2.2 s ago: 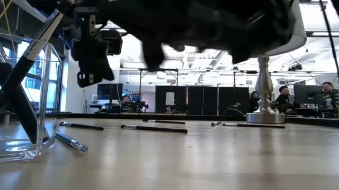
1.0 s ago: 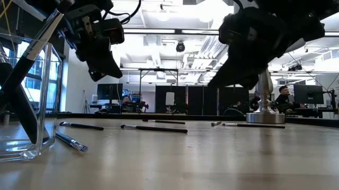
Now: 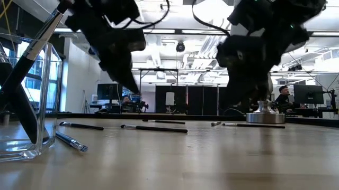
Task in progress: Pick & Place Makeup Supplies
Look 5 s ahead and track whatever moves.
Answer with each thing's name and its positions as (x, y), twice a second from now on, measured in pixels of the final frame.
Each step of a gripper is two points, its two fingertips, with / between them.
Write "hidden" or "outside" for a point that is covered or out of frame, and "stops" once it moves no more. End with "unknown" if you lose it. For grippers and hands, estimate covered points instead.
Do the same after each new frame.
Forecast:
thin black angled makeup brush: (154, 129) (154, 129) (154, 129) (154, 129) (153, 129) (153, 129) (155, 128) (162, 125) (165, 125) (173, 114) (190, 87)
robot's left gripper: (137, 92)/(137, 92) (125, 97)/(125, 97) (118, 100)/(118, 100) (117, 100)/(117, 100) (124, 108)/(124, 108) (122, 122)/(122, 122) (122, 132)/(122, 132) (128, 132)/(128, 132) (130, 131)/(130, 131) (139, 126)/(137, 127) (163, 107)/(161, 107)
robot's right gripper: (221, 107)/(221, 107) (181, 100)/(181, 100) (173, 111)/(177, 112) (175, 137)/(179, 136) (190, 144)/(190, 144) (189, 144)/(189, 144) (188, 142)/(189, 141) (178, 118)/(181, 118) (176, 130)/(178, 130) (185, 131)/(186, 131) (226, 118)/(226, 118)

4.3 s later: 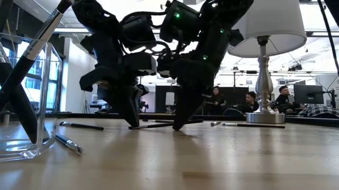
thin black angled makeup brush: (166, 125) (183, 97) (200, 70) (217, 43) (213, 19) (217, 8) (220, 3) hidden hidden hidden hidden
robot's left gripper: (133, 130)/(133, 130) (151, 118)/(148, 119) (177, 95)/(178, 92) (207, 29)/(207, 20) (210, 2)/outside outside outside outside outside outside outside
robot's right gripper: (183, 132)/(183, 132) (207, 122)/(207, 122) (222, 91)/(222, 91) (212, 41)/(212, 42) (205, 12)/(205, 13) (210, 5)/(210, 5) outside outside outside outside outside

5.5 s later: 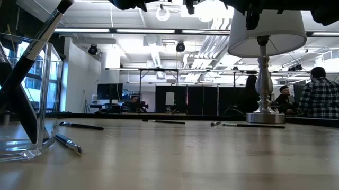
robot's left gripper: outside outside outside outside outside outside outside (220, 13)/(221, 12) outside outside outside
robot's right gripper: outside outside outside outside outside outside outside/(215, 2) (237, 21)/(236, 31) (249, 59)/(249, 60) (242, 76)/(242, 76) (233, 73)/(233, 73)

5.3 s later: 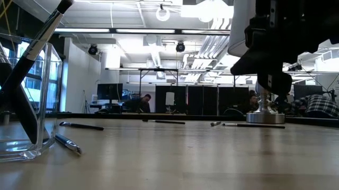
robot's right gripper: (232, 71)/(232, 71) (232, 70)/(232, 70) (229, 71)/(229, 71) (226, 74)/(226, 74) (224, 75)/(224, 75) (225, 75)/(225, 75) (222, 58)/(222, 58) (215, 42)/(215, 42) (217, 45)/(217, 45) (218, 51)/(218, 51) (216, 56)/(216, 56)

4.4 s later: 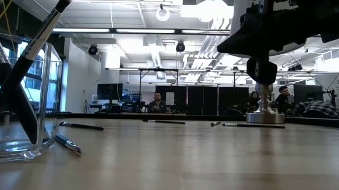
thin black round-tipped makeup brush: (164, 121) (164, 121) (164, 121) (164, 121) (164, 121) (164, 121) (164, 121) (163, 122) (160, 123) (158, 124) (157, 125)
robot's left gripper: outside outside (130, 26)/(130, 25) (135, 72)/(135, 72) (137, 80)/(137, 80) (137, 81)/(137, 81) (136, 80)/(136, 80) (136, 79)/(136, 79) (137, 79)/(137, 79) (137, 82)/(137, 82) (134, 101)/(133, 99)
robot's right gripper: (218, 49)/(218, 49) (218, 56)/(218, 56) (215, 66)/(215, 67) (219, 89)/(219, 91) (189, 106)/(192, 106) (176, 106)/(179, 106) (170, 109)/(173, 110) (175, 120)/(178, 120) (190, 134)/(190, 134) (188, 140)/(188, 140) (196, 140)/(196, 140)

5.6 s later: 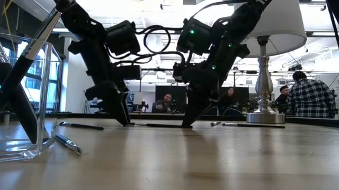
thin black round-tipped makeup brush: (158, 125) (161, 121) (163, 117) (167, 105) (171, 96) (173, 96) (178, 99) (200, 96) (228, 53) (229, 18) (225, 11)
robot's left gripper: (128, 122)/(125, 124) (126, 130)/(126, 131) (125, 121)/(125, 121) (138, 98)/(138, 98) (140, 92)/(140, 92) (142, 91)/(142, 91) (148, 91)/(148, 90) (145, 69)/(145, 67) (163, 54)/(166, 49) (185, 19)/(187, 10) outside
robot's right gripper: (196, 139)/(196, 139) (195, 138)/(195, 138) (196, 108)/(198, 108) (182, 96)/(183, 94) (187, 100)/(186, 98) (190, 102)/(190, 102) (192, 104)/(192, 103) (217, 106)/(218, 106) (231, 56)/(231, 56) (229, 21)/(229, 21) (221, 7)/(220, 8)

